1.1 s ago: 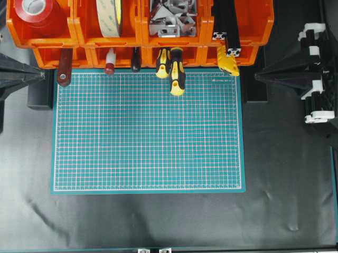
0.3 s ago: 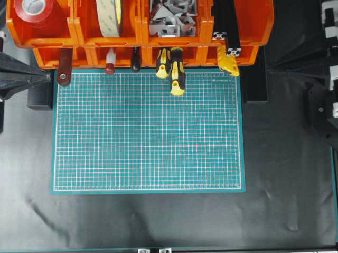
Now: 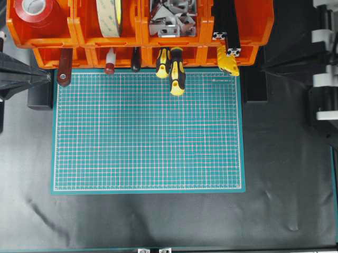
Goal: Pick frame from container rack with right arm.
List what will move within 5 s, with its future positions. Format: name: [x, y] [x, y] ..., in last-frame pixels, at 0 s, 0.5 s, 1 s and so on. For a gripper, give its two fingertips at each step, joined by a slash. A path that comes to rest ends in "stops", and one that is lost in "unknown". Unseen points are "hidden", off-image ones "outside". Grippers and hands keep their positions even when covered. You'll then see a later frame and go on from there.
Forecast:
black aluminum extrusion frame: [231, 26] [231, 26] [231, 26] [231, 26] [231, 26] [231, 26] [241, 27] [251, 34] [226, 91] [195, 121] [163, 152]
robot's left gripper: [39, 66]/[38, 71] [37, 68]/[37, 73] [37, 68]/[37, 73] [38, 69]/[37, 74] [37, 69]/[37, 75] [37, 70]/[36, 75] [37, 71]/[36, 76] [36, 71]/[36, 76] [26, 68]/[25, 74] [12, 69]/[11, 75] [10, 68]/[9, 73]
robot's right gripper: [265, 71]/[265, 63] [247, 56]/[248, 50] [251, 66]/[254, 57] [237, 84]/[247, 54] [230, 67]/[239, 37] [227, 58]/[234, 29] [229, 53]/[232, 41] [254, 69]/[260, 58] [226, 172]/[230, 166] [211, 203]/[205, 200] [177, 167]/[169, 163]

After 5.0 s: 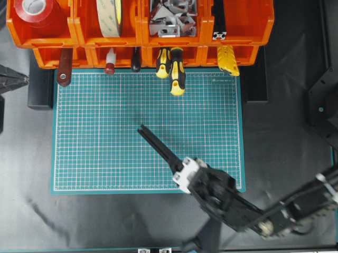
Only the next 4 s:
black aluminum extrusion frame: [163, 152] [157, 146] [153, 142] [154, 143] [156, 145] stops
robot's left gripper: [10, 68]/[9, 73] [12, 65]/[11, 70] [9, 64]/[8, 69] [9, 65]/[8, 70] [9, 68]/[8, 73] [5, 67]/[5, 72] [5, 65]/[4, 70] [4, 61]/[4, 67] [2, 60]/[1, 66]
robot's right gripper: [177, 167]/[169, 163] [160, 151]/[152, 146] [163, 158]/[154, 151] [174, 166]/[152, 149] [176, 183]/[162, 155] [174, 171]/[173, 134] [208, 167]/[204, 124] [251, 128]/[249, 85] [267, 111]/[266, 70]

